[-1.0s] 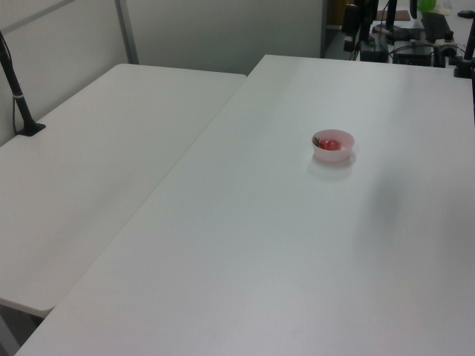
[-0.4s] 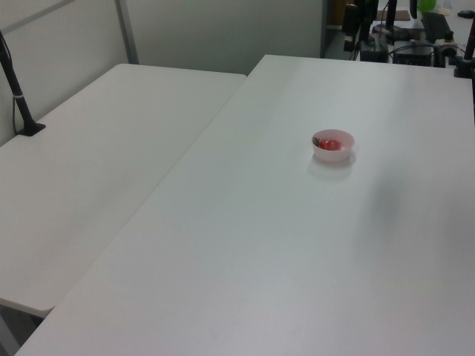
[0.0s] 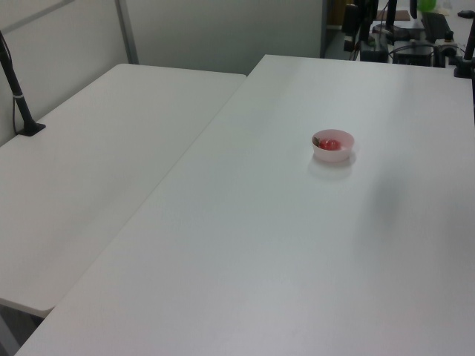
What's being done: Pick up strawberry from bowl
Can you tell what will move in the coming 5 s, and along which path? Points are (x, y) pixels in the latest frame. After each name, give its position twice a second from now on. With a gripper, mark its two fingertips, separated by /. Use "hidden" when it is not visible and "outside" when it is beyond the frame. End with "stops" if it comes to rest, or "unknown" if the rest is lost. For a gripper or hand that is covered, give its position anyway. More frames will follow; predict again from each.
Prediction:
gripper: (362, 41)/(348, 51) (363, 48)/(362, 63) (346, 86)/(347, 102) (339, 111)/(337, 127) (336, 129)/(333, 144) (332, 142)/(328, 156) (330, 144)/(327, 154) (327, 138)/(323, 148) (333, 138)/(329, 150) (337, 141)/(333, 149) (335, 138)/(332, 145)

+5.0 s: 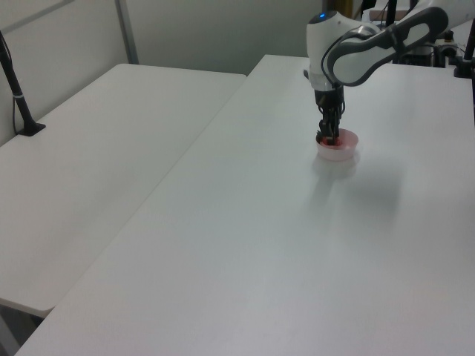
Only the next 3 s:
red strawberry: (330, 140) (330, 124) (346, 107) (352, 109) (347, 117) stops
gripper: (335, 136)/(331, 144) (333, 122)/(329, 129) (352, 102)/(349, 108) (355, 109)/(352, 115) (353, 110)/(348, 119) (353, 77)/(342, 91) (366, 43)/(349, 52)

